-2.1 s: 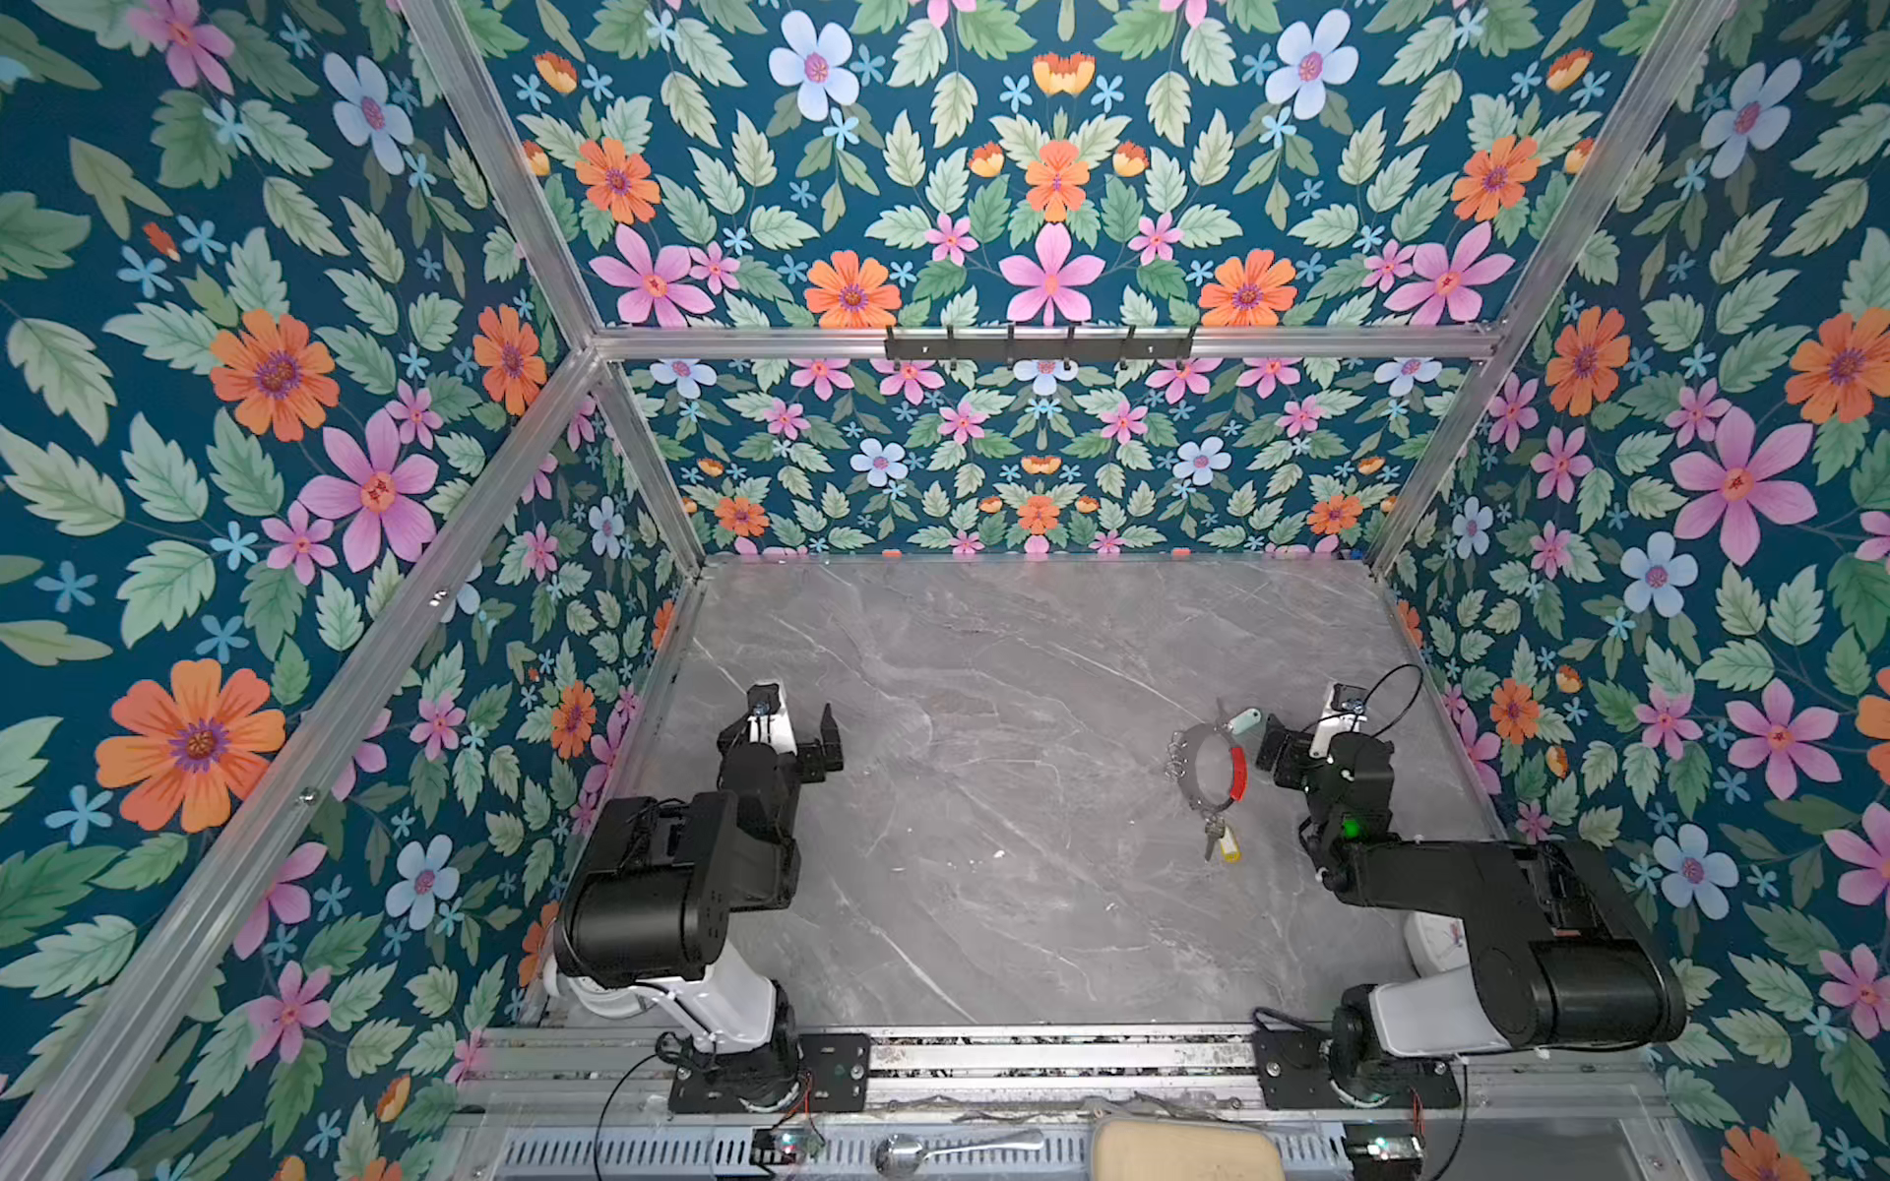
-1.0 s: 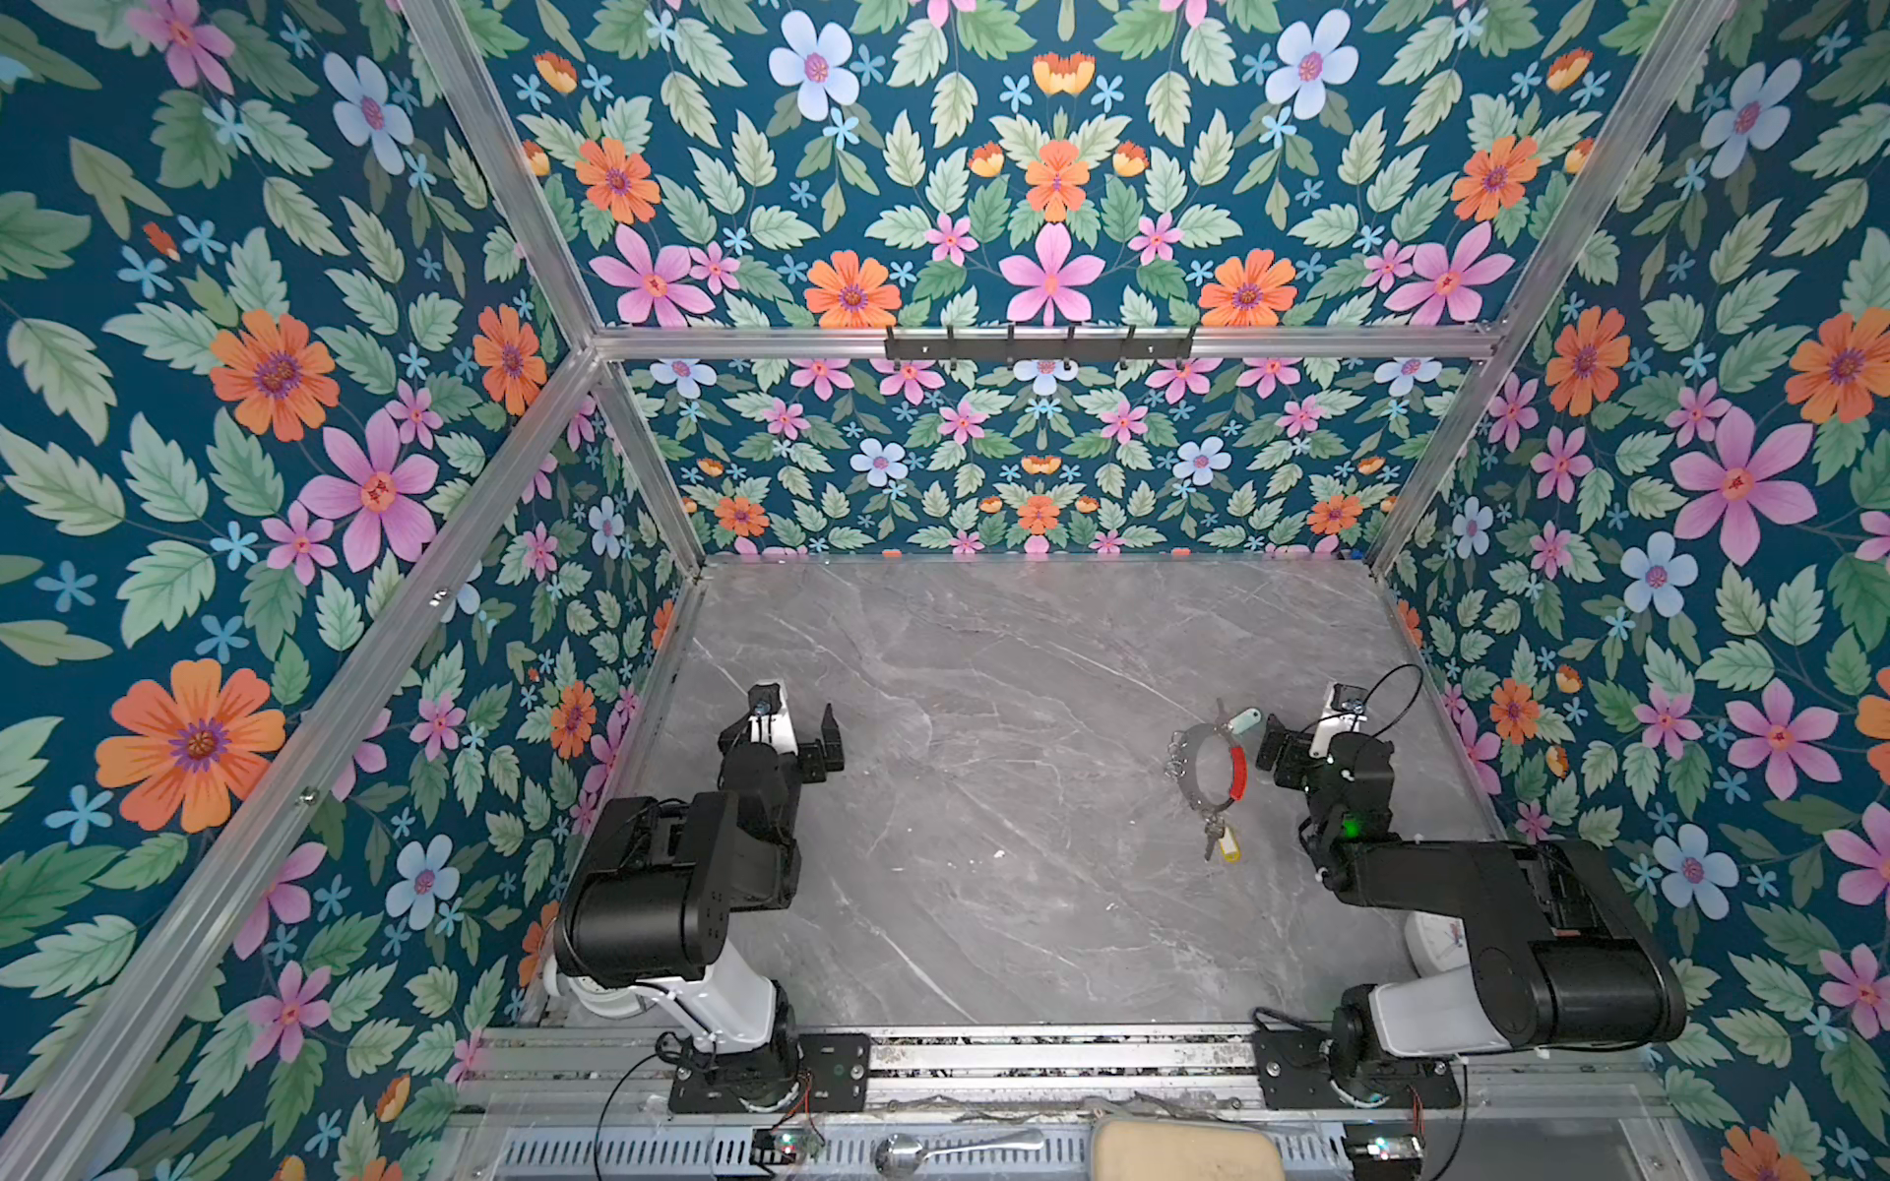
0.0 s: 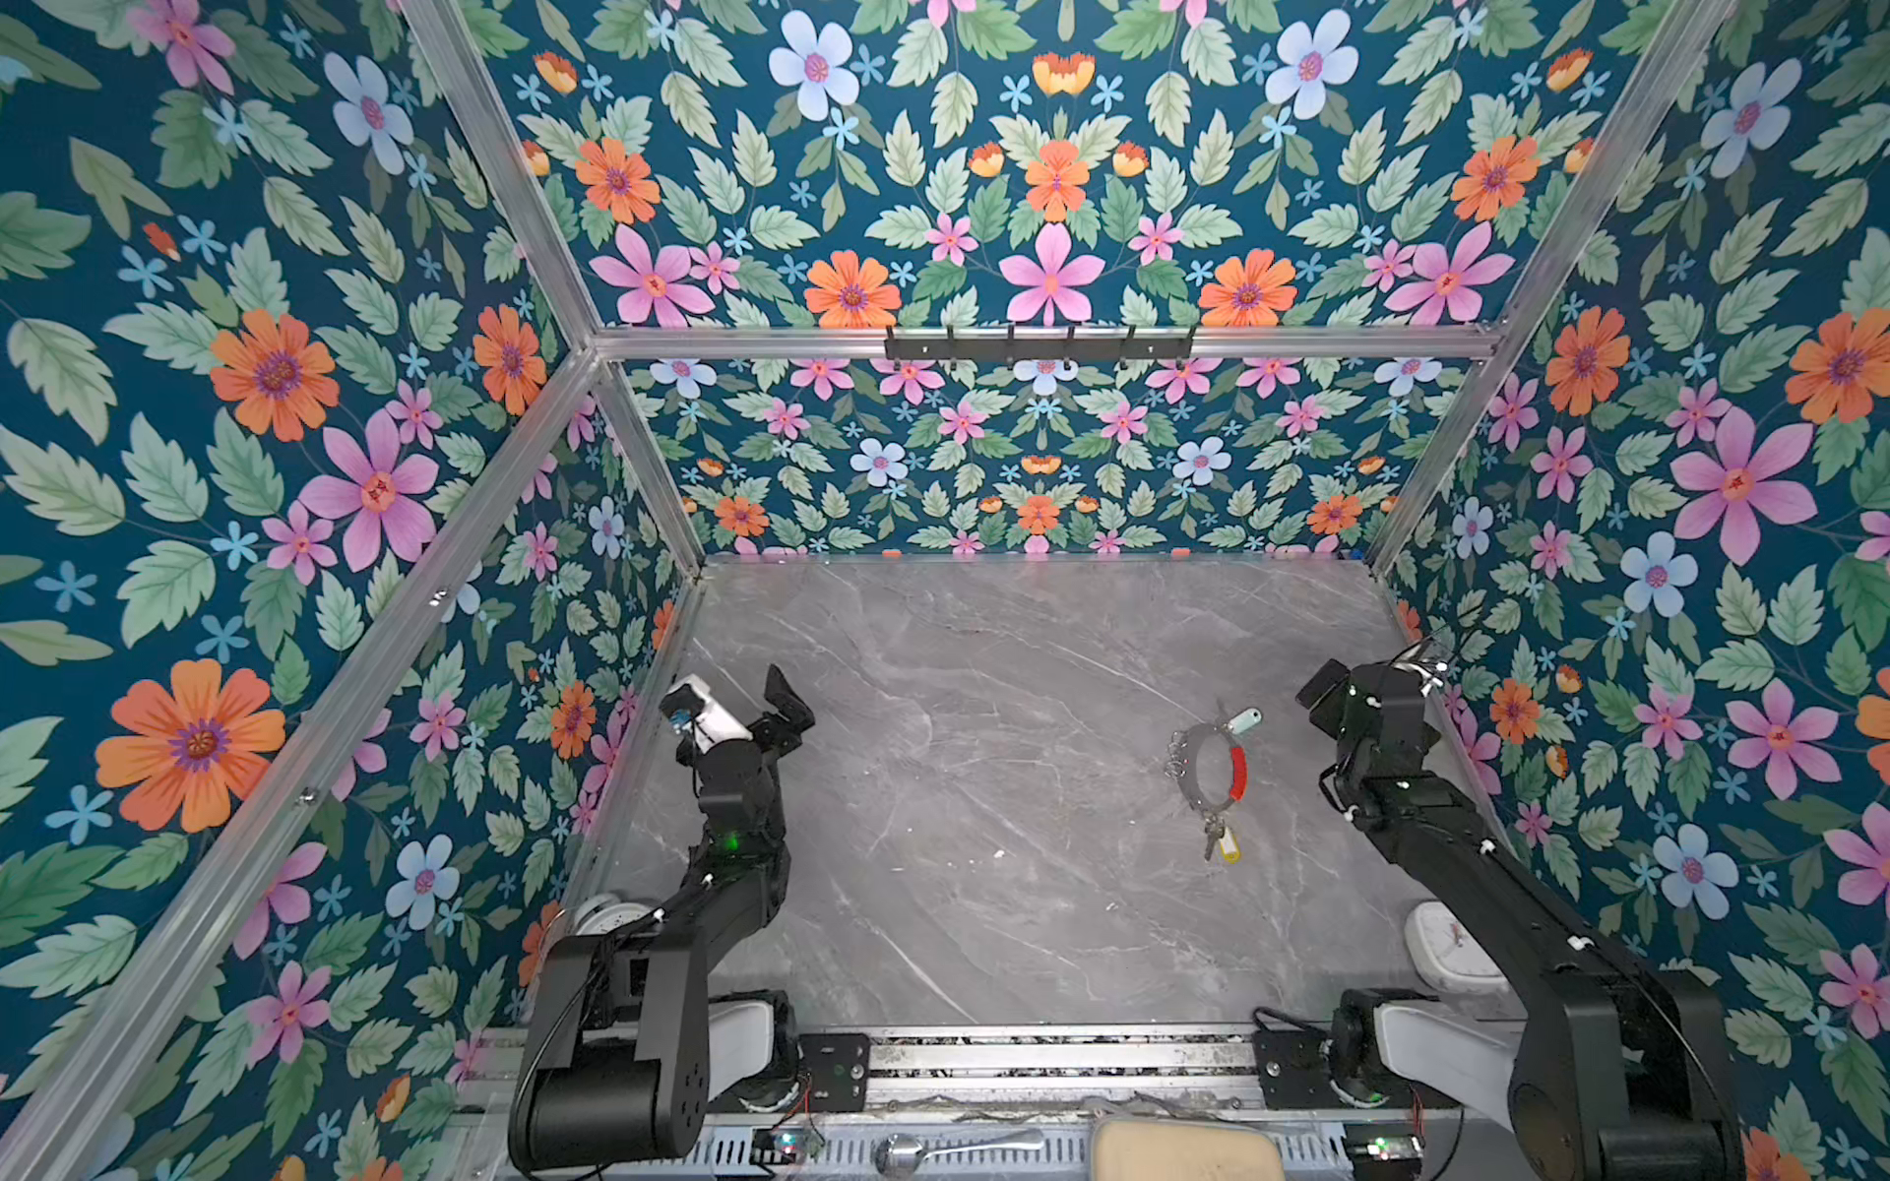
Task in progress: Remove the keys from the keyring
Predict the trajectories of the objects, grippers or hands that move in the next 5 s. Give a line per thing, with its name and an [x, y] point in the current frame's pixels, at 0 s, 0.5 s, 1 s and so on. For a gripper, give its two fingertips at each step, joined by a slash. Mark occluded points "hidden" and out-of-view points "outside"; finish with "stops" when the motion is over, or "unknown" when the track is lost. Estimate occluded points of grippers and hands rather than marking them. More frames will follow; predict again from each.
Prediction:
large metal keyring with red grip: [1208, 768] [1208, 768] [1208, 768] [1208, 768] [1208, 767] [1205, 760] [1191, 747] [1172, 748] [1162, 771] stops
key with yellow tag: [1223, 844] [1223, 844] [1223, 844] [1223, 844] [1223, 844] [1223, 840] [1224, 824] stops
robot's left gripper: [708, 709]/[769, 670] [770, 736]/[784, 689] [815, 676]/[839, 638] [766, 713]/[824, 669] [753, 721]/[813, 675] [775, 720]/[839, 682] [806, 716]/[869, 685] [884, 730]/[941, 715] [970, 745]/[1013, 743] [953, 721]/[1005, 723] [947, 732]/[1000, 734]
robot's right gripper: [1332, 670]/[1398, 715] [1233, 711]/[1277, 741] [1185, 746]/[1224, 766] [1200, 718]/[1231, 743] [1193, 721]/[1220, 744] [1186, 719]/[1204, 733] [1167, 724]/[1179, 730] [1137, 739]/[1145, 742] [1105, 739]/[1114, 742] [1101, 755]/[1136, 759] [1106, 762]/[1138, 762]

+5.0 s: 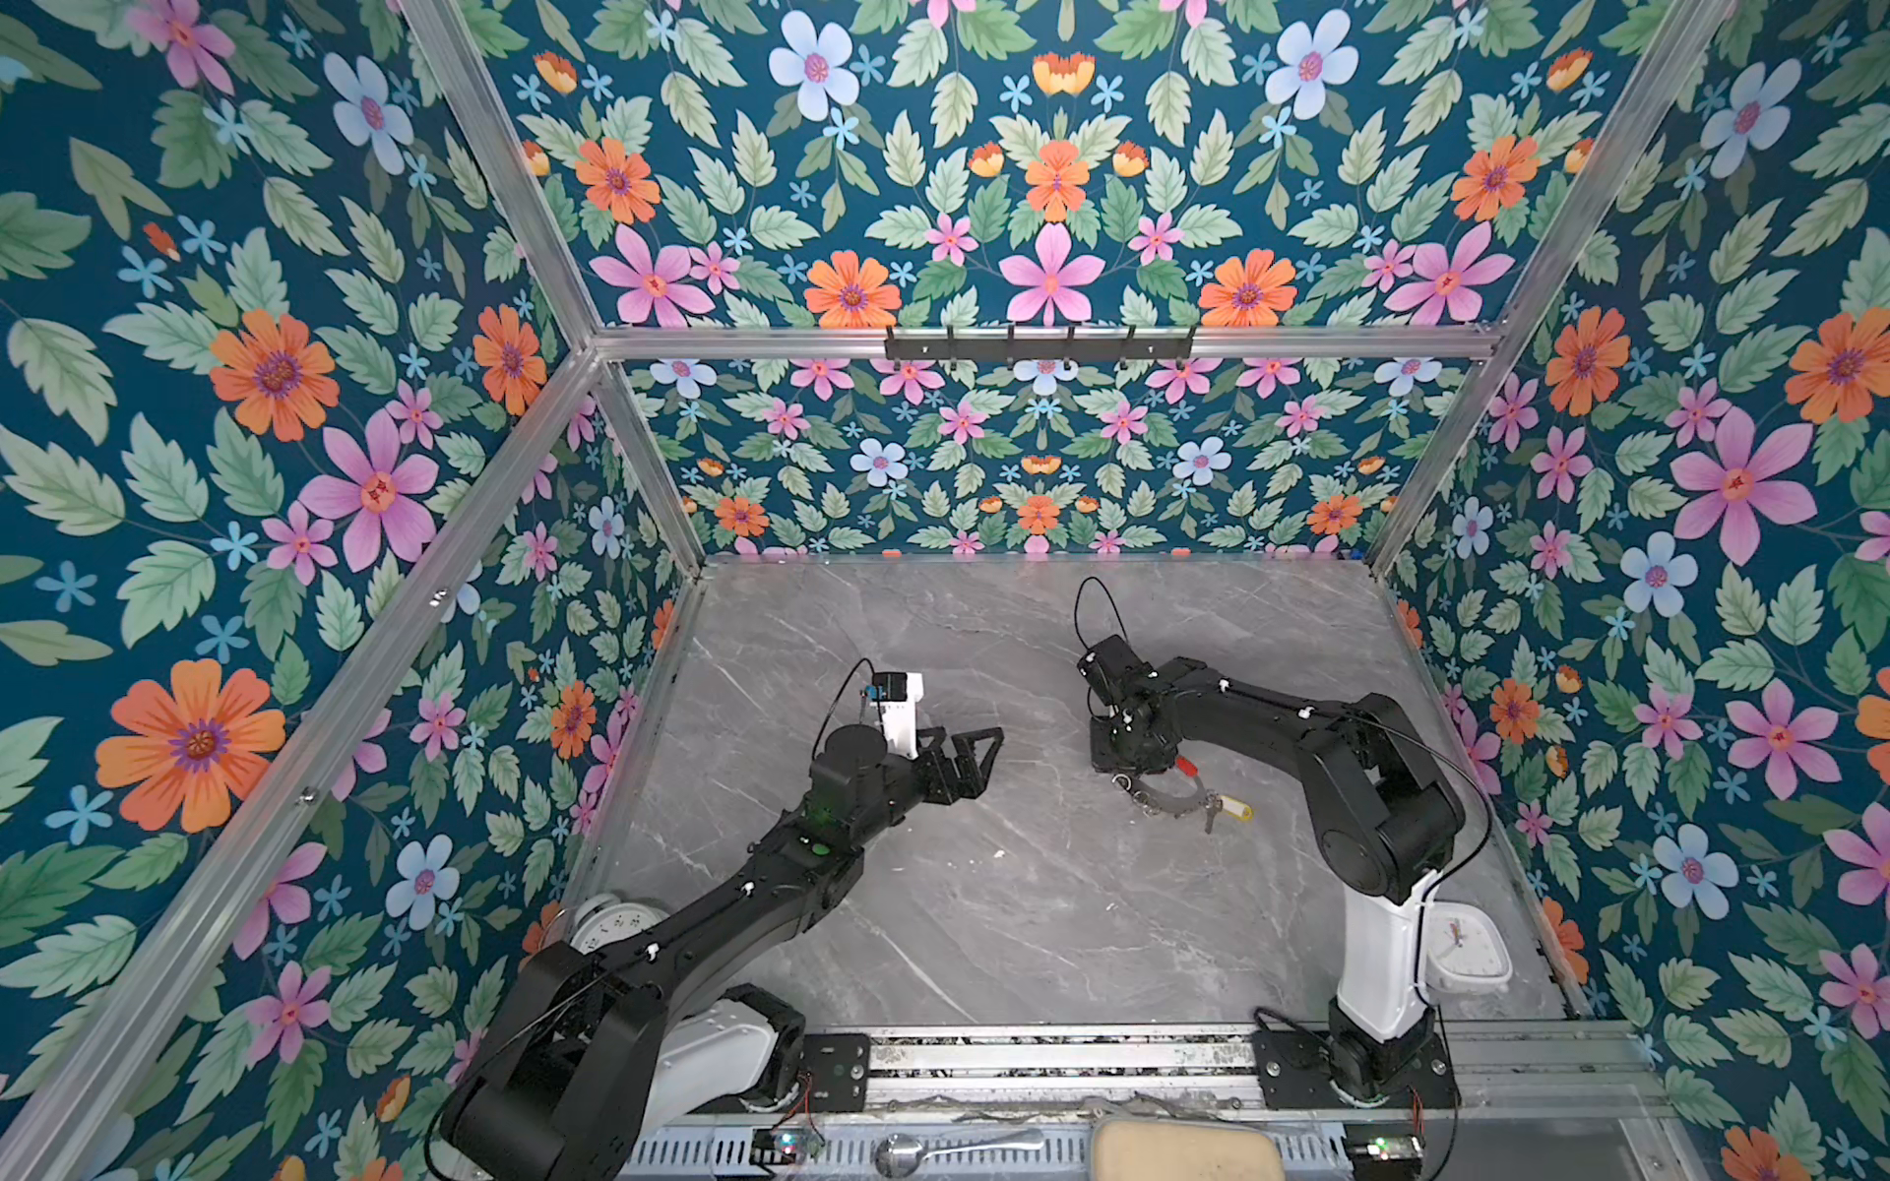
large metal keyring with red grip: [1158, 779] [1155, 779] [1143, 776] [1119, 762] [1089, 758] [1056, 762] [1031, 762] stops
key with yellow tag: [1225, 809] [1223, 809] [1214, 809] [1162, 793] [1123, 784] [1101, 781] stops
robot's left gripper: [947, 732]/[1000, 734] [948, 733]/[1001, 734] [965, 741]/[1015, 746] [999, 767]/[1044, 778] [1027, 758]/[1060, 768] [1037, 750]/[1054, 755] [1042, 745]/[1047, 746] [969, 732]/[1020, 736] [947, 746]/[1005, 749] stops
robot's right gripper: [1106, 762]/[1138, 762] [1109, 767]/[1123, 766] [1097, 752]/[1108, 752] [1081, 720]/[1092, 721] [1054, 713]/[1064, 714] [1039, 717]/[1048, 718] [1028, 708]/[1044, 709] [1048, 733]/[1078, 733] [1052, 745]/[1078, 738] [1022, 721]/[1045, 716] [1013, 710]/[1030, 707]

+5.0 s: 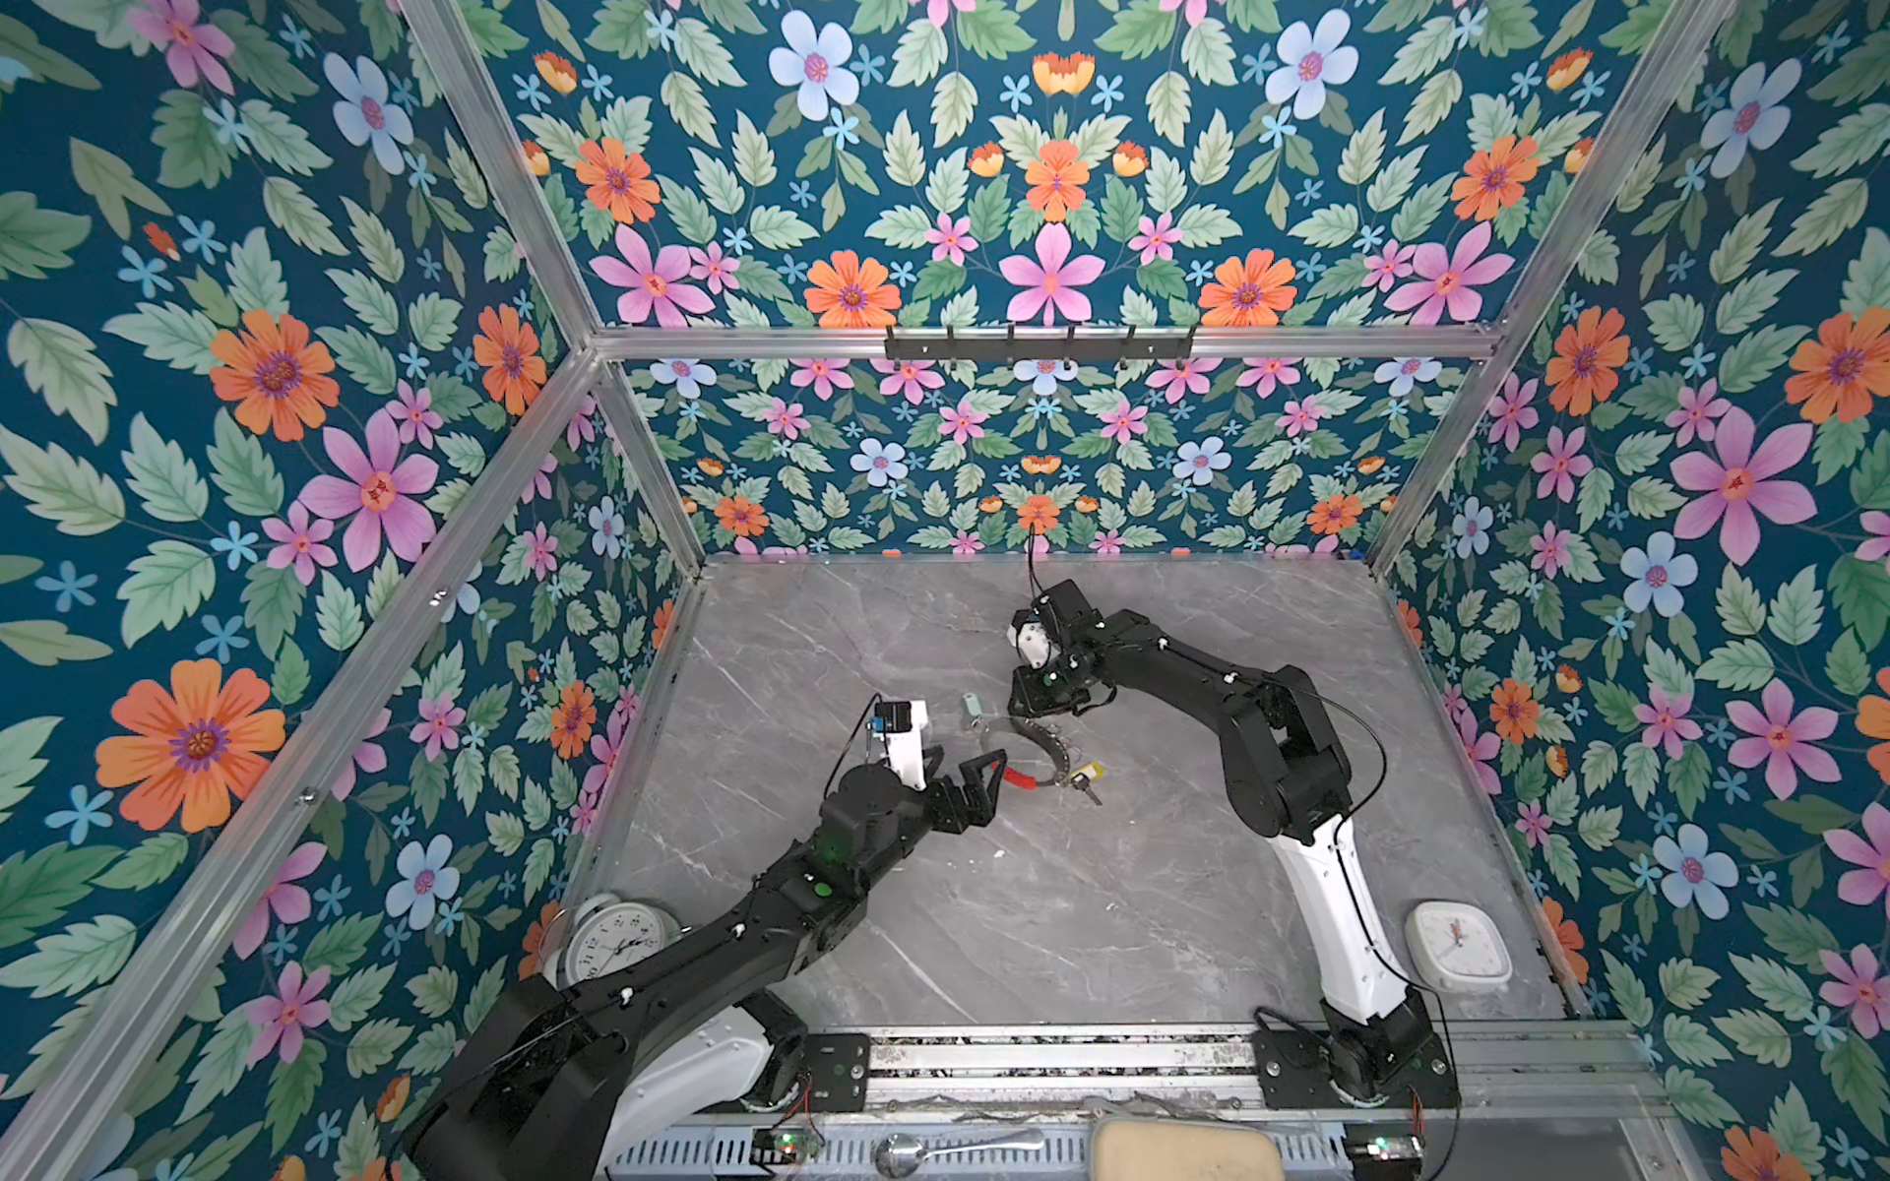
large metal keyring with red grip: [1022, 753] [1022, 758] [1021, 759] [1019, 749] [1019, 746] [1019, 744] [1019, 743] [1019, 733] [1008, 716] [997, 723] [994, 728]
key with yellow tag: [1090, 779] [1090, 779] [1085, 774] [1069, 754] [1068, 744] [1070, 739] [1071, 739] [1062, 718] [1039, 713] [1050, 737] [1039, 746]
key with pale green tag: [972, 712] [978, 722] [983, 729] hidden hidden hidden hidden hidden [975, 758] [962, 771] [957, 777]
robot's left gripper: [945, 752]/[1003, 756] [943, 754]/[1002, 758] [940, 770]/[999, 772] [944, 755]/[1002, 758] [967, 729]/[1025, 747] [979, 739]/[1029, 753] [1007, 748]/[1011, 750] [1005, 733]/[1006, 733] [985, 713]/[986, 713] [972, 724]/[973, 724] [975, 726]/[976, 725]
robot's right gripper: [1013, 710]/[1028, 707] [1020, 719]/[1021, 718] [1031, 712]/[1033, 712] [1029, 714]/[1030, 714] [1026, 717]/[1027, 716] [1018, 711]/[1019, 711] [1019, 708]/[1020, 707] [1061, 684]/[1087, 674] [1089, 718]/[1115, 703] [1065, 743]/[1082, 726] [1057, 742]/[1068, 728]

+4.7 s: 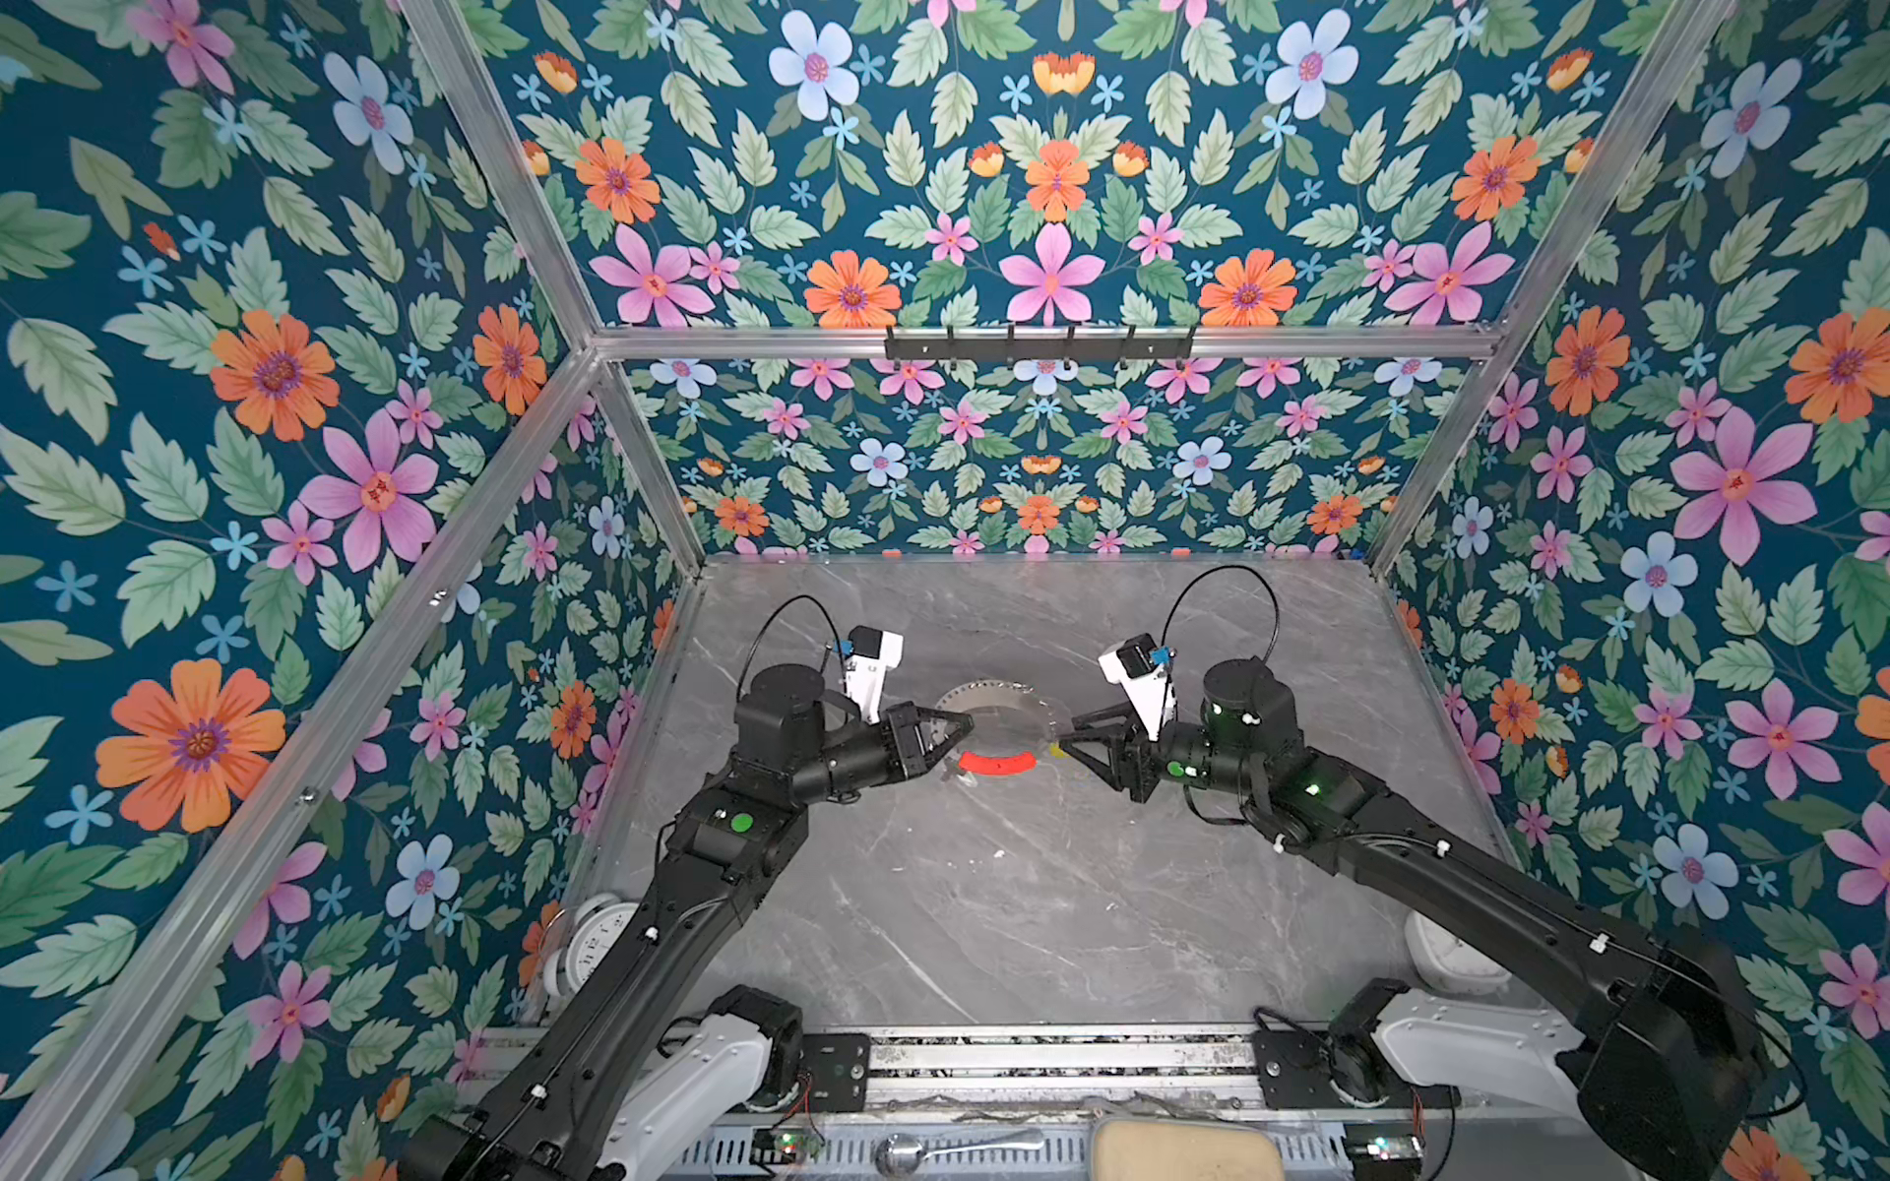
large metal keyring with red grip: [992, 726] [995, 729] [995, 728] [995, 726] [995, 723] [995, 726] [993, 726] [1002, 762] stops
key with pale green tag: [957, 777] [957, 777] [955, 774] [954, 771] [951, 768] [951, 771] [951, 773] [945, 810] [946, 817] [956, 811] [954, 798]
robot's left gripper: [974, 725]/[974, 724] [976, 726]/[976, 726] [975, 726]/[976, 726] [975, 723]/[975, 723] [975, 721]/[976, 721] [974, 723]/[974, 723] [973, 726]/[974, 726] [958, 735]/[981, 723] [925, 715]/[969, 709] [931, 731]/[974, 729] [954, 729]/[988, 737]
robot's right gripper: [1060, 742]/[1075, 726] [1058, 740]/[1065, 731] [1058, 737]/[1058, 736] [1060, 748]/[1070, 731] [1054, 743]/[1063, 730] [1060, 740]/[1064, 733] [1060, 738]/[1061, 737] [1064, 736]/[1065, 735] [1060, 727]/[1061, 726] [1053, 773]/[1054, 773] [1045, 751]/[1046, 749]

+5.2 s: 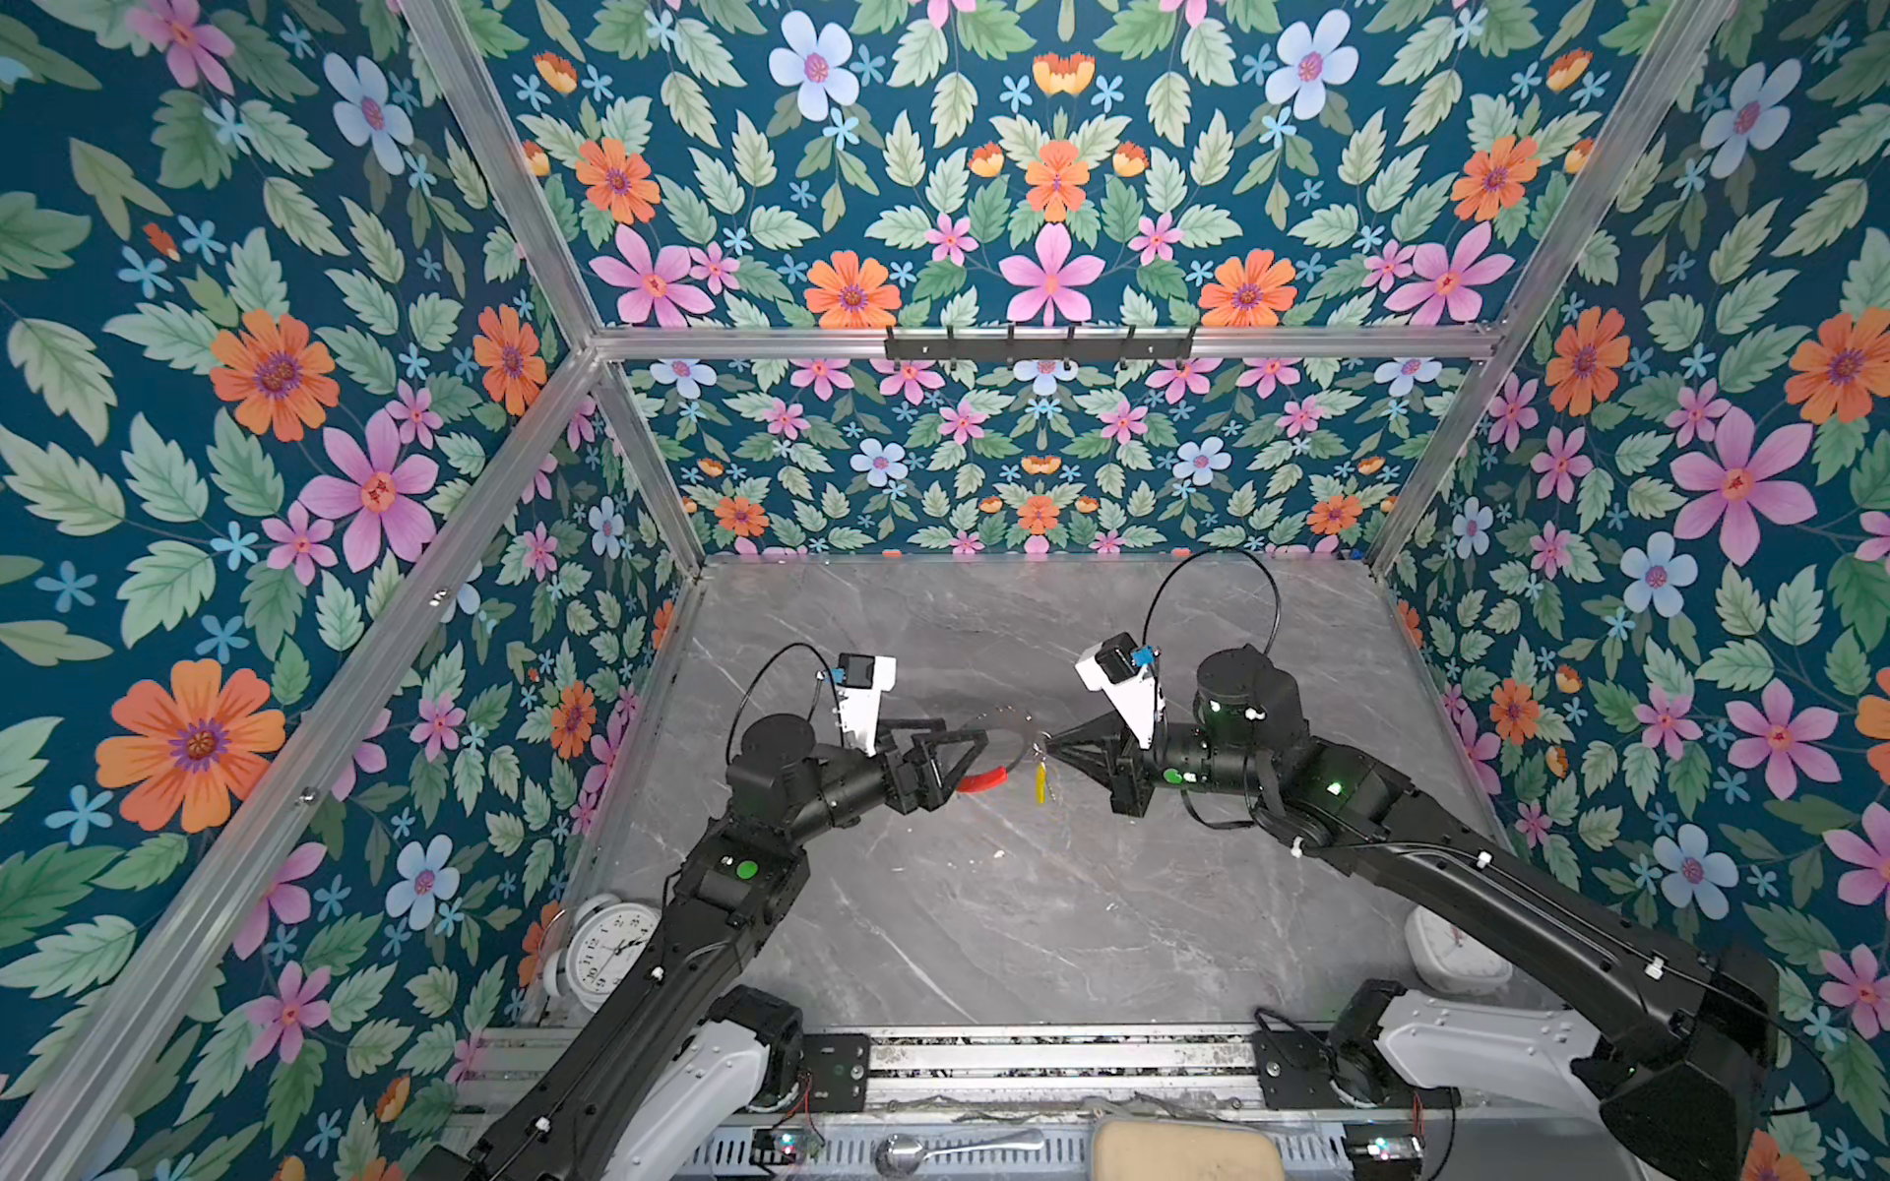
large metal keyring with red grip: [989, 756] [995, 741] [980, 729] [978, 738] [978, 756] [992, 774] [998, 776] [993, 757] [988, 755] [989, 772] [994, 795]
key with yellow tag: [1043, 777] [1060, 759] [1033, 749] [1030, 747] [1028, 744] [1031, 759] [1031, 759] [1031, 737] [1023, 737] [1031, 755] [1053, 780]
key with pale green tag: [951, 791] [951, 788] [941, 781] [927, 791] [930, 815] [957, 847] [963, 850] [945, 828] [940, 831] [934, 837] [926, 850]
robot's left gripper: [947, 726]/[985, 738] [910, 730]/[939, 723] [926, 726]/[933, 720] [932, 724]/[928, 725] [934, 725]/[933, 725] [949, 730]/[949, 729] [950, 747]/[949, 740] [951, 757]/[947, 755] [951, 760]/[948, 759] [951, 757]/[951, 757] [955, 775]/[955, 774]
robot's right gripper: [1048, 747]/[1049, 746] [1058, 737]/[1059, 736] [1051, 721]/[1051, 720] [1043, 721]/[1043, 720] [1040, 723]/[1041, 722] [1044, 733]/[1044, 732] [1046, 732]/[1046, 731] [1045, 711]/[1046, 710] [1041, 709]/[1042, 708] [1045, 730]/[1046, 728] [1061, 757]/[1062, 755]

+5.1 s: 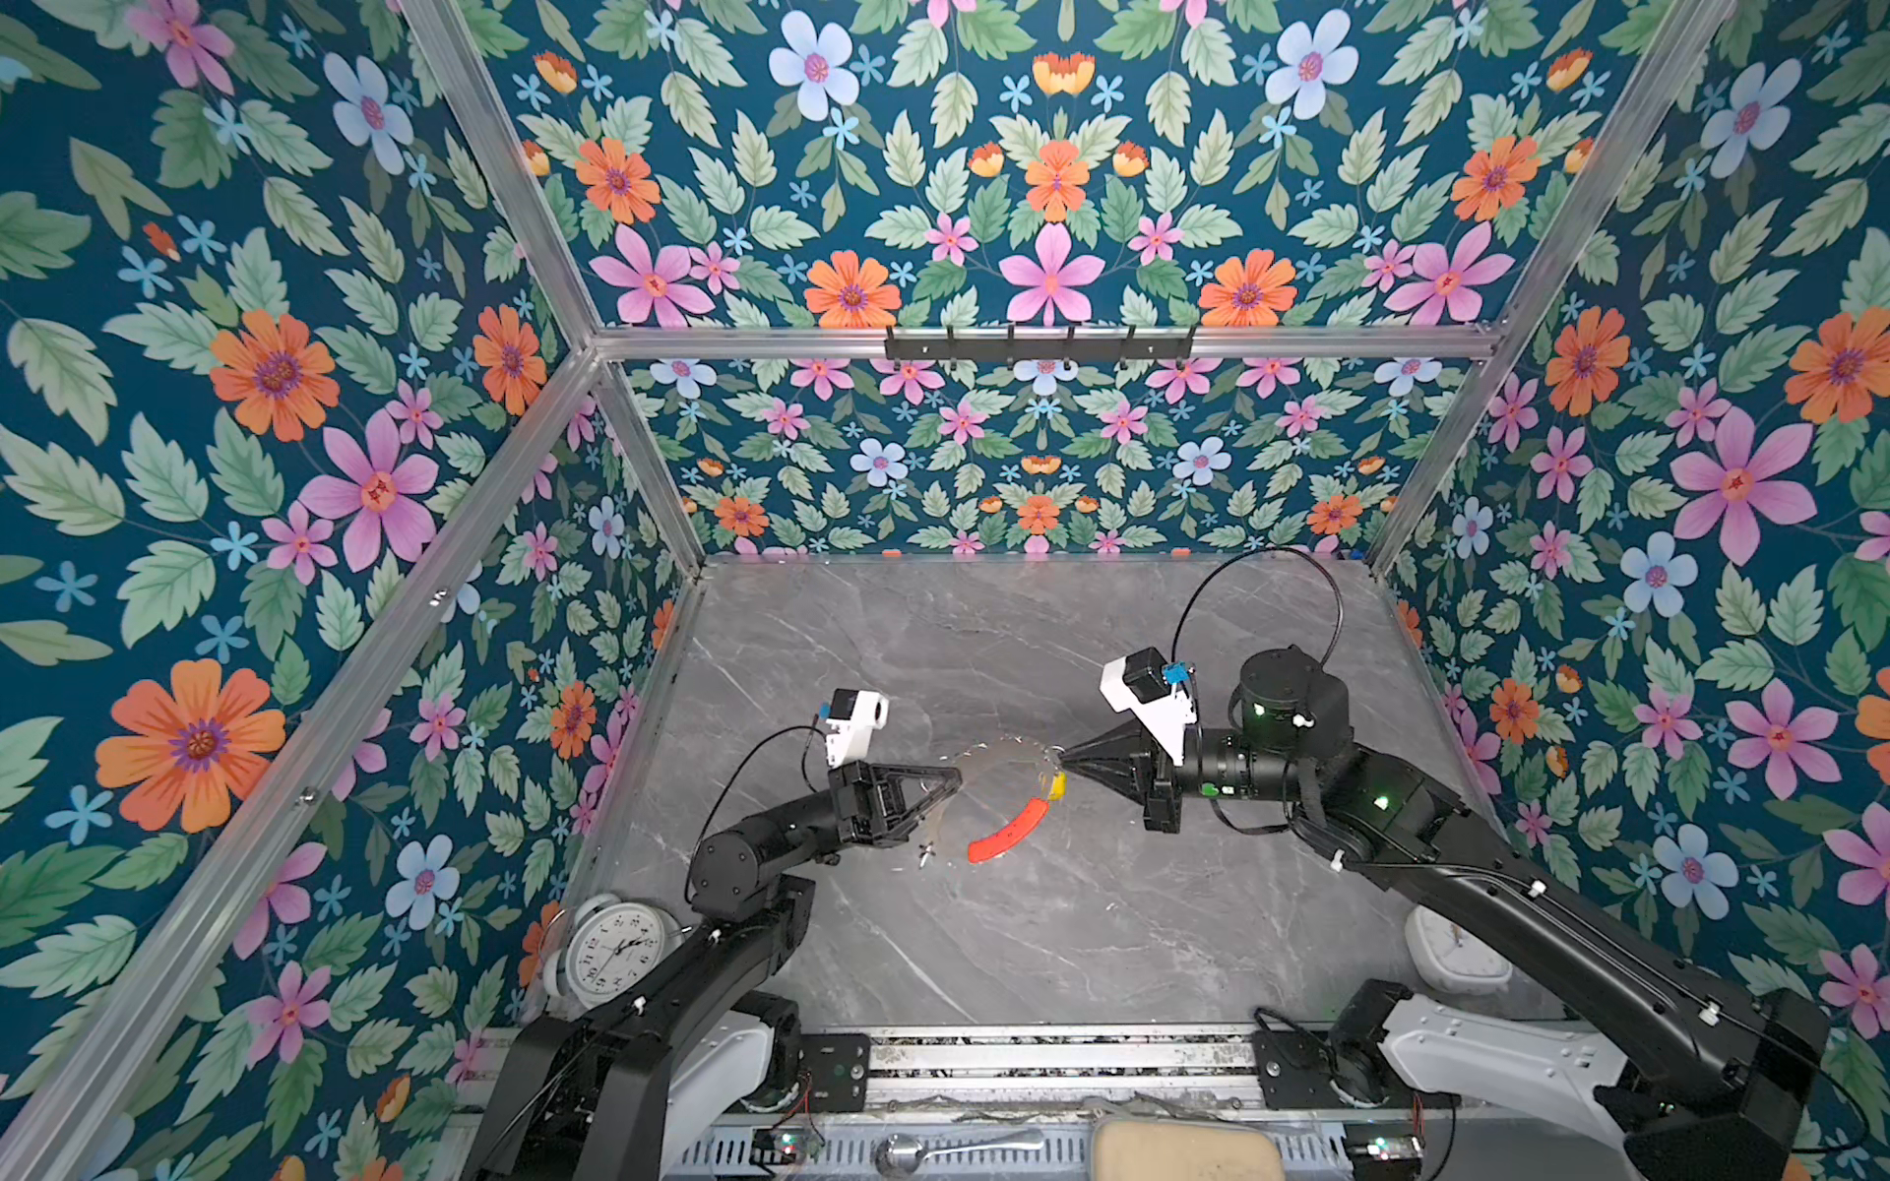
key with yellow tag: [1057, 785] [1065, 810] [1065, 824] [1058, 833] [1051, 837] [1051, 836] [1049, 830] [1044, 823] [1042, 817] [1038, 809] [1036, 800]
robot's right gripper: [1062, 762]/[1063, 760] [1072, 783]/[1072, 782] [1075, 798]/[1075, 796] [1074, 798]/[1074, 796] [1055, 809]/[1055, 807] [1066, 811]/[1067, 809] [1067, 811]/[1067, 809] [1082, 819]/[1096, 769] [1071, 797]/[1089, 748] [1044, 819]/[1057, 762] [1037, 793]/[1046, 762]

